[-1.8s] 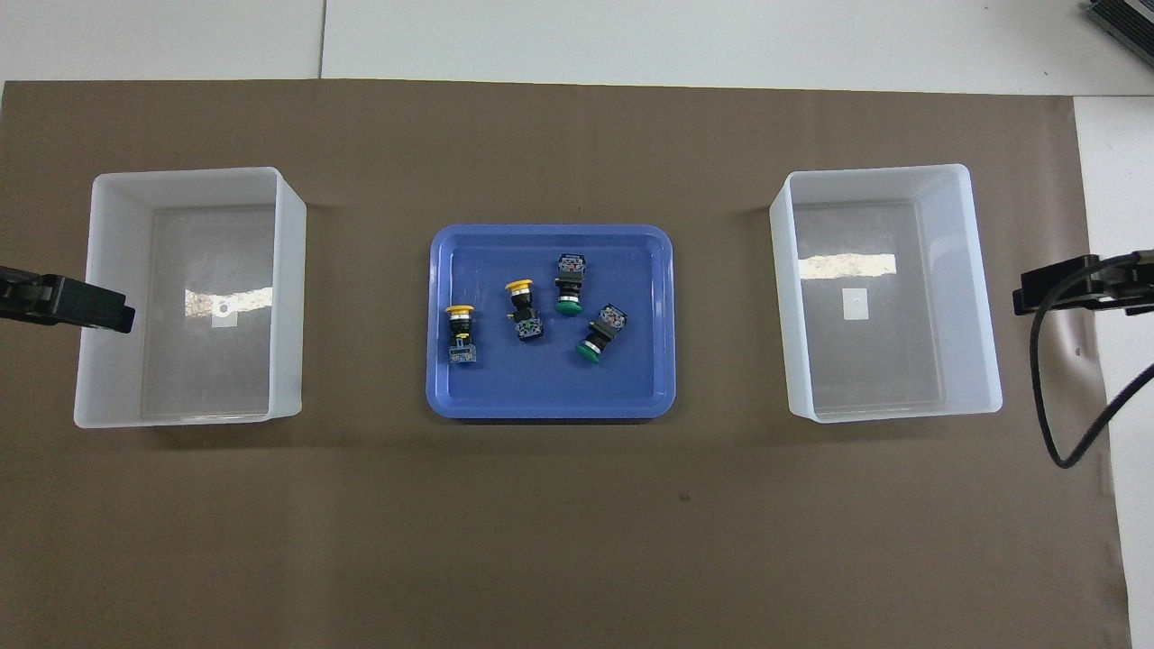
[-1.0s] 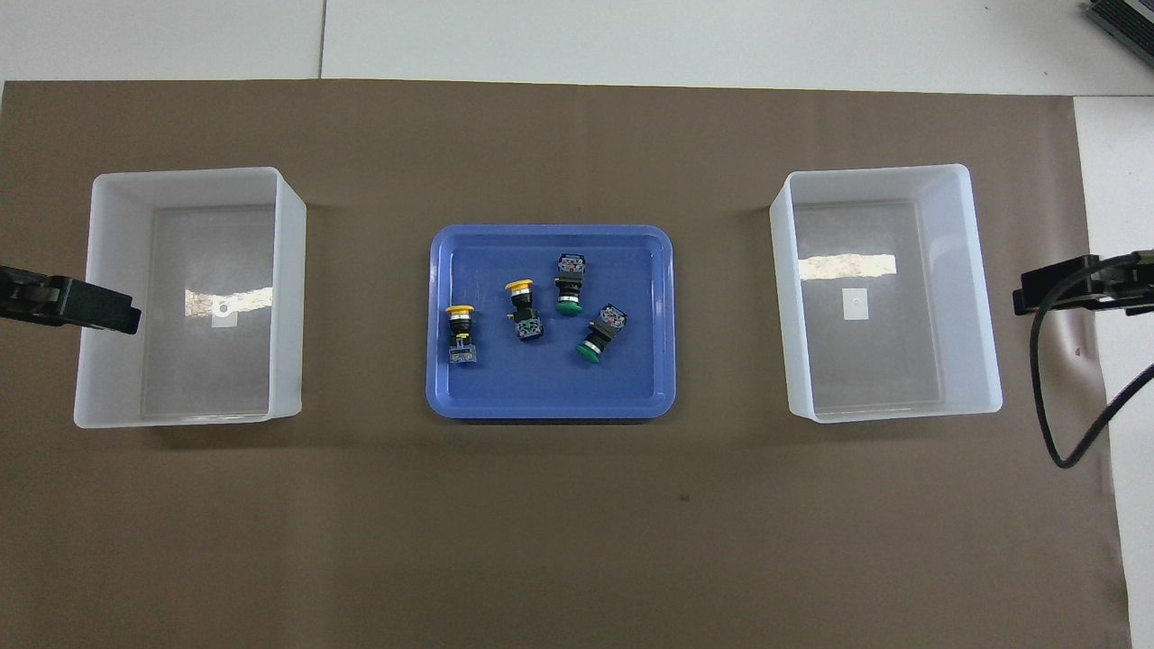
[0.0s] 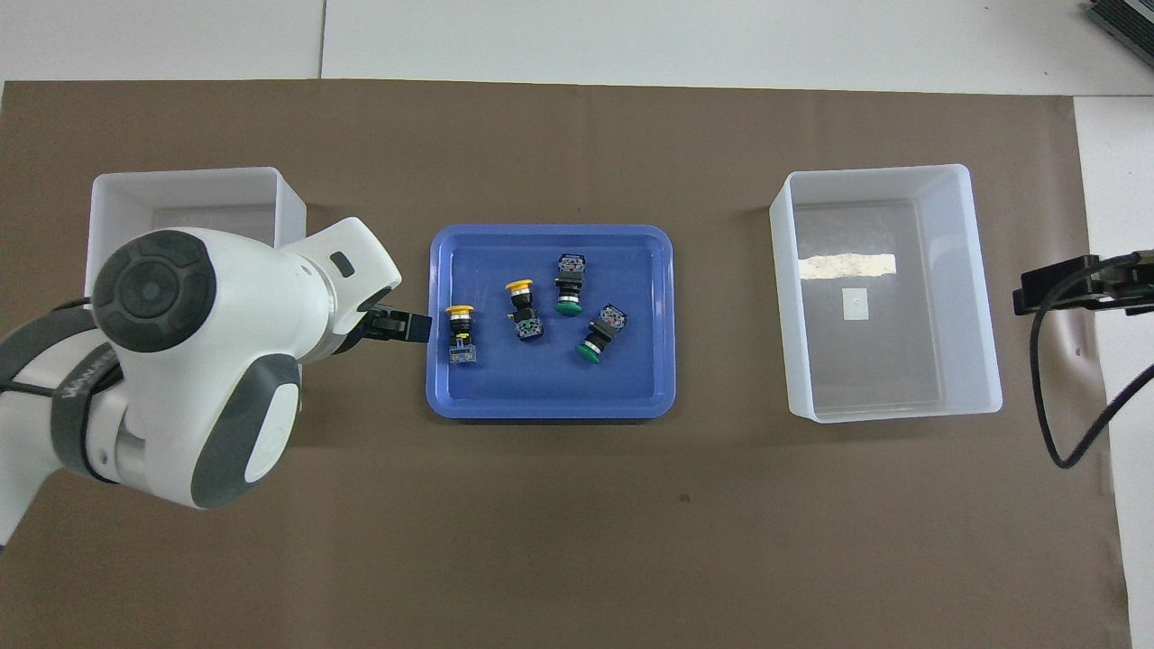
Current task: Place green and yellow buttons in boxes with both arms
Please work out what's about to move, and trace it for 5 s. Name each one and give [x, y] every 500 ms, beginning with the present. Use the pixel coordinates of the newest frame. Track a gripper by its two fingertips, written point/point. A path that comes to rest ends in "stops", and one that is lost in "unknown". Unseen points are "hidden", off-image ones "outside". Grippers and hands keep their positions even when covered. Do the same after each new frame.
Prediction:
yellow push button: [462, 334] [462, 334] hidden hidden hidden hidden [238, 209] [191, 216] [194, 227] [222, 235] [233, 236]
robot's left gripper: [415, 322]/[340, 311] [460, 328]/[393, 320] [495, 339]/[433, 335] [508, 350]/[453, 347] [491, 355]/[467, 354] [422, 294]/[395, 296] [298, 250]/[270, 252] [200, 248]/[172, 244] [210, 262]/[184, 257] [237, 263]/[210, 257] [234, 245]/[167, 231]
robot's right gripper: [1127, 302]/[1023, 302] [1127, 302]/[1023, 302] [1127, 302]/[1023, 302] [1127, 302]/[1023, 302] [1127, 302]/[1023, 302] [1127, 302]/[1023, 302] [1127, 302]/[1023, 302] [1112, 286]/[1009, 285] [842, 254]/[761, 241] [647, 272]/[582, 249] [616, 266]/[553, 266]

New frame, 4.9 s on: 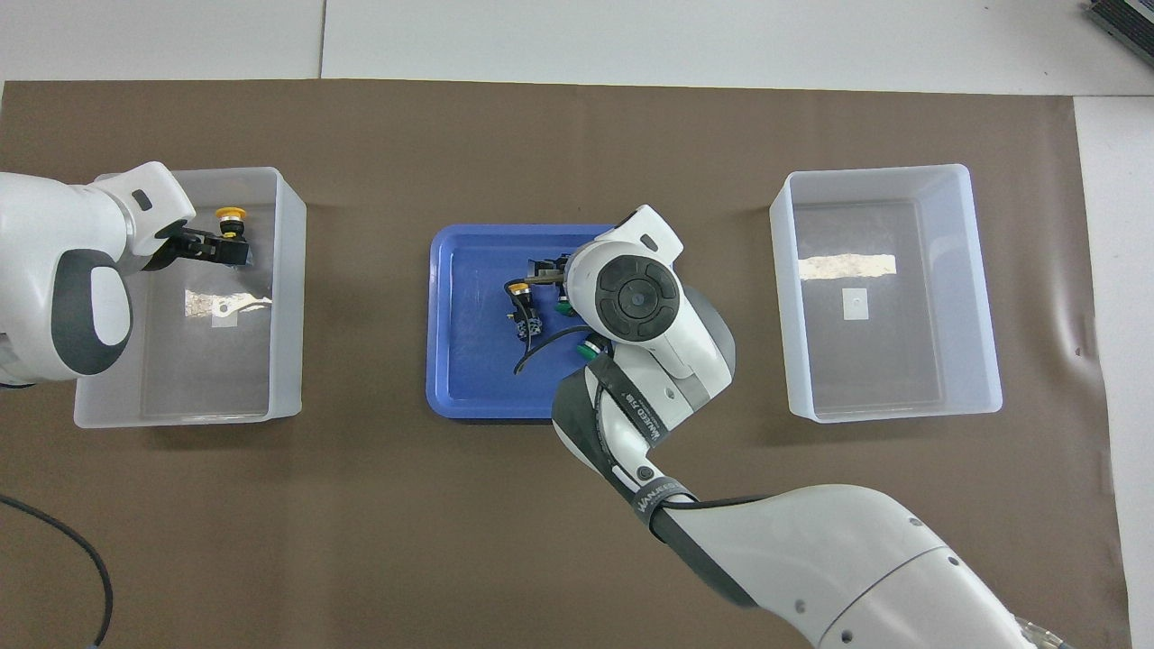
yellow push button: [523, 308] [523, 308] [523, 308] [523, 308] [523, 308] [523, 308] hidden hidden [245, 232] [181, 228] [185, 231]
green push button: [570, 283] hidden hidden [651, 233] [829, 204] [885, 237] [871, 254] hidden hidden [869, 256] [869, 256]
robot's left gripper: [238, 248]/[172, 234] [254, 225]/[181, 212] [403, 229]/[333, 224] [450, 253]/[384, 249] [524, 288]/[462, 288] [549, 307]/[491, 311] [533, 314]/[505, 316] [414, 266]/[383, 269] [250, 246]/[217, 248] [188, 240]/[155, 244] [199, 238]/[169, 243]
robot's right gripper: [615, 267]/[552, 266] [606, 270]/[549, 274] [587, 270]/[559, 272] [656, 222]/[623, 221] [843, 188]/[809, 187] [904, 229]/[874, 227] [911, 236]/[861, 230] [917, 226]/[848, 217] [743, 261]/[677, 236] [624, 314]/[566, 284] [623, 338]/[566, 313]

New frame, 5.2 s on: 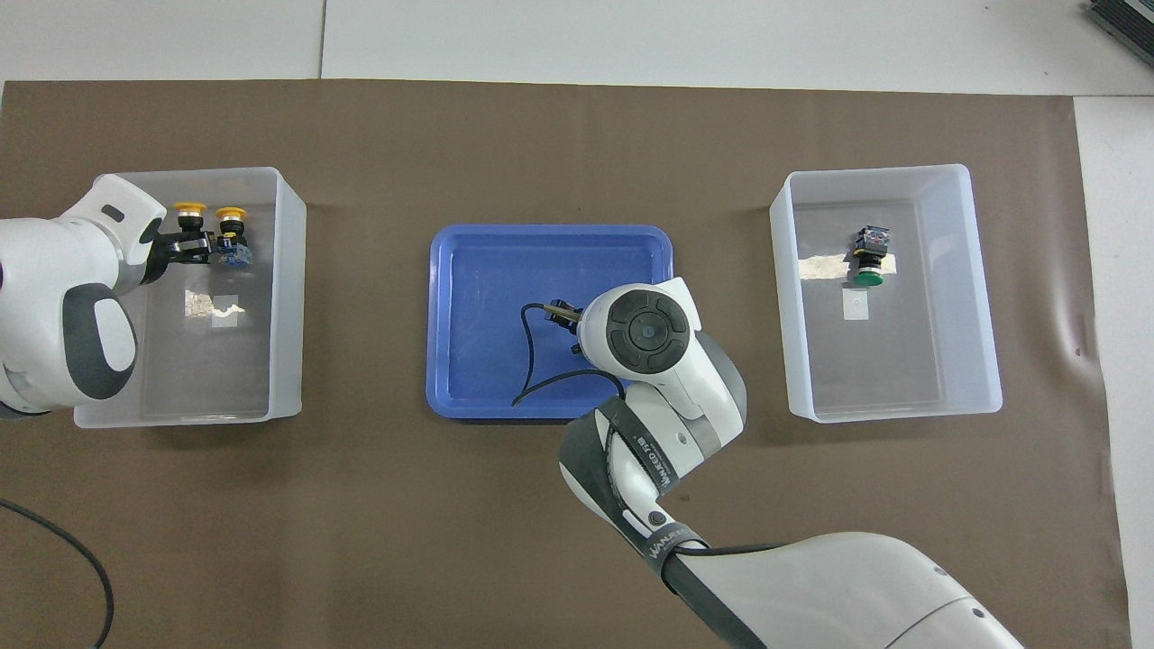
green push button: hidden hidden [696, 276] [849, 286] [861, 310] [849, 319] stops
robot's left gripper: [207, 242]/[178, 246] [218, 234]/[156, 245] [224, 238]/[151, 238] [255, 255]/[174, 246] [164, 229]/[63, 218] [129, 260]/[23, 251] [106, 304]/outside [99, 321]/outside [114, 337]/[7, 329] [120, 359]/[15, 352] [124, 345]/[18, 337]
robot's right gripper: [627, 343]/[570, 319] [614, 335]/[588, 324] [701, 284]/[670, 269] [894, 281]/[859, 275] [871, 313]/[840, 308] [871, 320]/[840, 315] [903, 297]/[836, 286] [994, 267]/[909, 255] [1101, 292]/[1001, 277] outside/[1048, 295] [1133, 302]/[1028, 295]

